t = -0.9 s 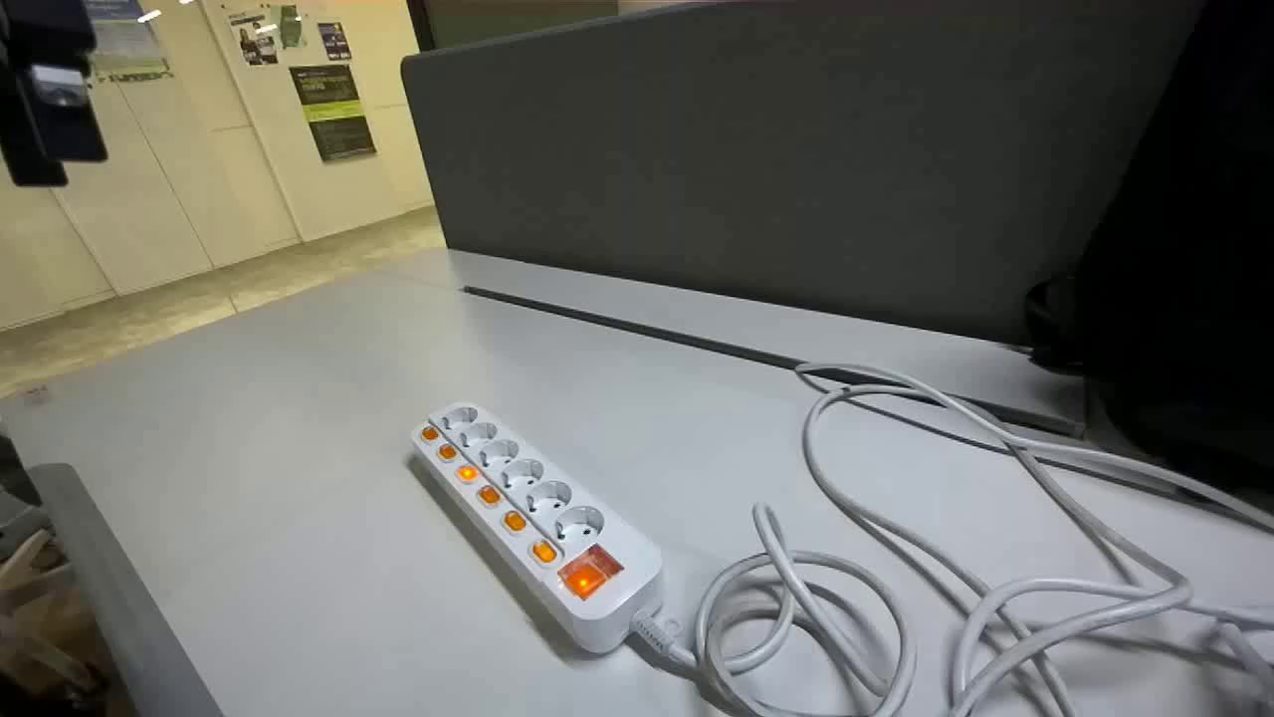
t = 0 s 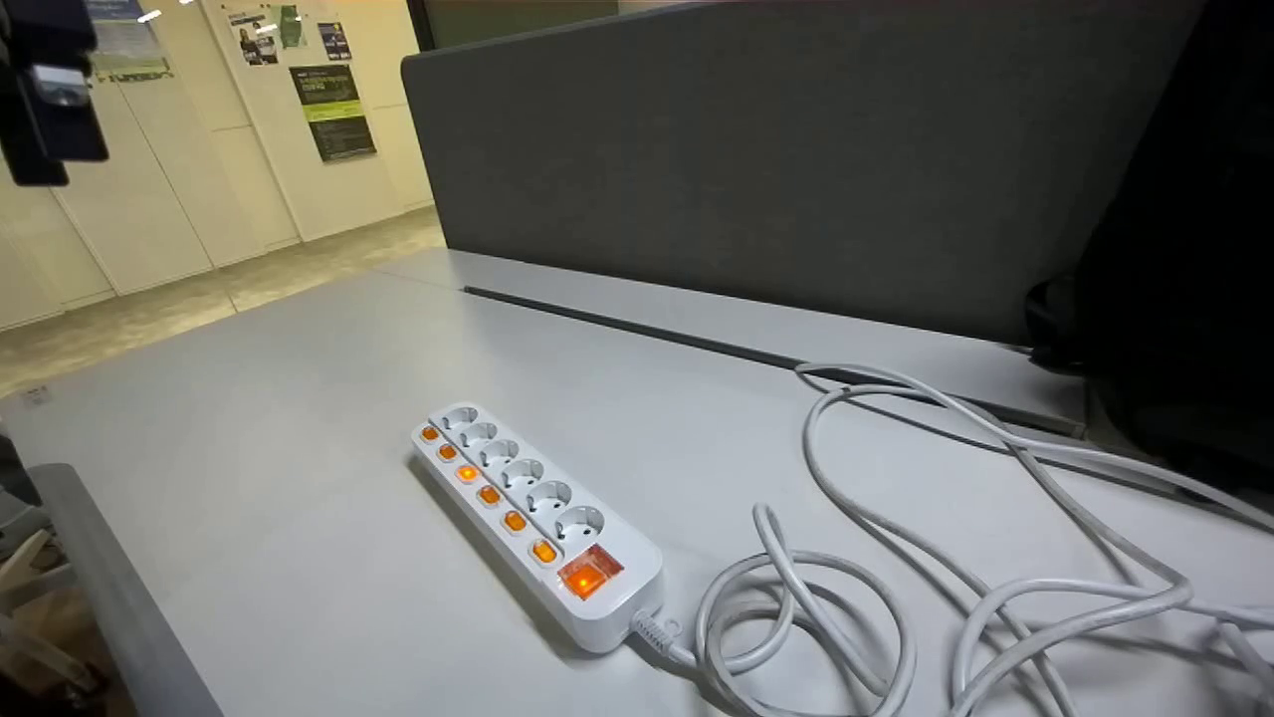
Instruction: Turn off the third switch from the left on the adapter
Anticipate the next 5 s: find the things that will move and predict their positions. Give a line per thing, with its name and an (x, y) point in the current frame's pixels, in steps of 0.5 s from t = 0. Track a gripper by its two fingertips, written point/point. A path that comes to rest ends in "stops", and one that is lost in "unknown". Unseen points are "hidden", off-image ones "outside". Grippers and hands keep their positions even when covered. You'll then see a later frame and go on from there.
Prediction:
gripper: (85, 157)/(48, 180) (245, 195)/(212, 214) (402, 299)/(374, 289) (427, 400)/(417, 387) (414, 416)/(413, 416) (415, 416)/(415, 416) (442, 415)/(442, 415) (466, 458)/(466, 458) (461, 472)/(461, 472) stops

